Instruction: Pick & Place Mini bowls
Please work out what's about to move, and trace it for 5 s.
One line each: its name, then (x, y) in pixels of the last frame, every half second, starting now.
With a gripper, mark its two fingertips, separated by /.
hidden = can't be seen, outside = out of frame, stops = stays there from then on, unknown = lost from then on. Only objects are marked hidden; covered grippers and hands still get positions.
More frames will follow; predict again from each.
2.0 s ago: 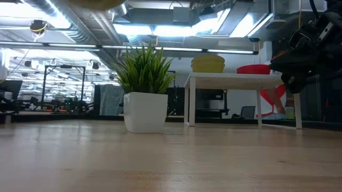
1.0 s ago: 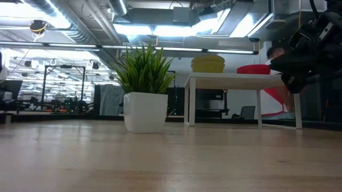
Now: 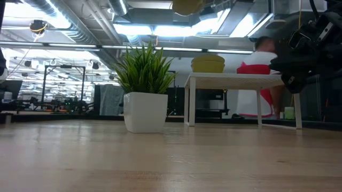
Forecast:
yellow mini bowl: (188, 4) (194, 10) (200, 17) (202, 34) (203, 46) (203, 50) (203, 52) (206, 57) (208, 61) stops
robot's left gripper: outside outside (200, 17)/(200, 16) (201, 36)/(201, 36) (205, 47)/(205, 47) (204, 50)/(204, 50) (205, 49)/(205, 49) (207, 46)/(208, 46) (211, 34)/(212, 32) (199, 12)/(200, 8) (195, 32)/(197, 27)

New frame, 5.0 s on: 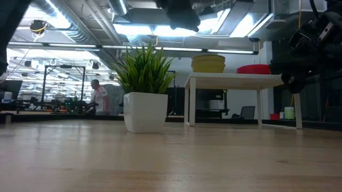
robot's left gripper: (195, 32)/(197, 27) (136, 45)/(137, 40) (108, 63)/(109, 57) (95, 71)/(96, 66) (92, 63)/(92, 59) (96, 60)/(96, 56) (97, 75)/(98, 73) stops

